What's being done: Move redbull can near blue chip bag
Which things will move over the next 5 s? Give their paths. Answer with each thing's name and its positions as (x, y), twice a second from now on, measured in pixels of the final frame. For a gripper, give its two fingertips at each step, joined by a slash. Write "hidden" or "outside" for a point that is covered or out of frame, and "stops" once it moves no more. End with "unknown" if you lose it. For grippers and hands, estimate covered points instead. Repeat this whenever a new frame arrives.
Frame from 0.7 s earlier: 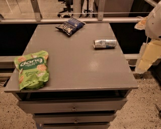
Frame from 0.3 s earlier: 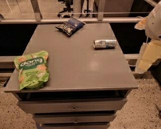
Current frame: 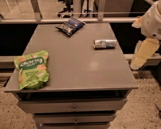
silver Red Bull can: (105, 44) (105, 44) (105, 44) (105, 44) (105, 42) (105, 39) (105, 37) (105, 33) (106, 30) (94, 30) (83, 31)
robot gripper with yellow fingers: (134, 68)/(133, 25) (121, 57)/(124, 23) (110, 52)/(114, 25) (103, 54)/(108, 31) (101, 51)/(105, 34) (101, 46)/(104, 35) (101, 42)/(103, 36) (101, 38)/(104, 32) (101, 35)/(104, 29) (90, 34)/(92, 28) (79, 35)/(81, 29)

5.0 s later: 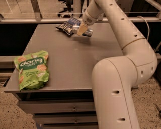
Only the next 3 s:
silver Red Bull can: (83, 31) (79, 33) stops
robot gripper with yellow fingers: (79, 35)/(81, 29) (76, 37)/(78, 31) (74, 38)/(77, 31) (74, 39)/(77, 30) (74, 43)/(78, 26) (80, 42)/(85, 24) (89, 39)/(96, 22)

